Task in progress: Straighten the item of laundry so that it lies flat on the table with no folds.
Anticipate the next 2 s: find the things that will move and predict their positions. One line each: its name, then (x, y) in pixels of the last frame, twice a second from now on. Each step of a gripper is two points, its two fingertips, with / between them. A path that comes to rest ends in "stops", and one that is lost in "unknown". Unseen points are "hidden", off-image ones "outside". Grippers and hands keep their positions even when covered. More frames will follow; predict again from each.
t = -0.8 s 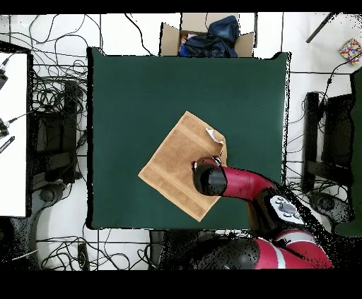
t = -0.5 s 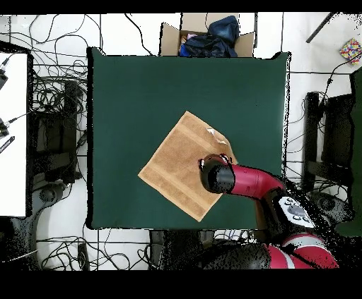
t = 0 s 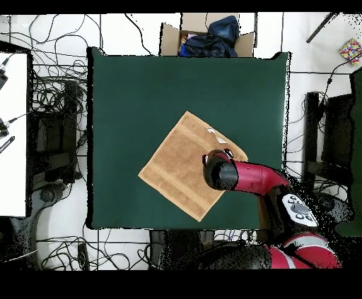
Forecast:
gripper: (211, 155)/(221, 152) (210, 154)/(220, 151) (201, 151)/(210, 148) (183, 153)/(192, 148) (173, 157)/(182, 152)

